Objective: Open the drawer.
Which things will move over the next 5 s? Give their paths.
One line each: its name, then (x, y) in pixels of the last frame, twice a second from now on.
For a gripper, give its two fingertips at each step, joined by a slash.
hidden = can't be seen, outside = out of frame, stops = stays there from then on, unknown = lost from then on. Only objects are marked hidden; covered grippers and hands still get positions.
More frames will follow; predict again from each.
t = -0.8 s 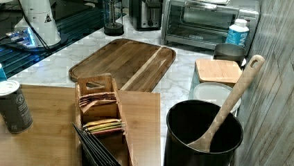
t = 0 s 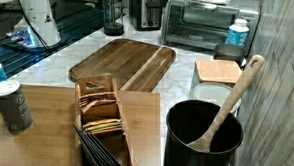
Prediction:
black robot gripper: outside outside (118, 31)/(130, 20) (115, 43)/(126, 31) (111, 63)/(119, 49) (106, 72)/(114, 60) (101, 73)/(111, 66) (94, 80)/(106, 75) (87, 90)/(100, 86) (82, 97)/(95, 94) (83, 93)/(96, 90)

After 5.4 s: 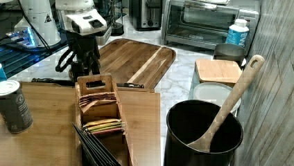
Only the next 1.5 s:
wooden drawer: (83, 108) (84, 98) (85, 88) (86, 80)
black robot gripper: (84, 90)/(98, 86) (89, 81)/(102, 77) (95, 71)/(107, 69) (99, 64)/(110, 61)

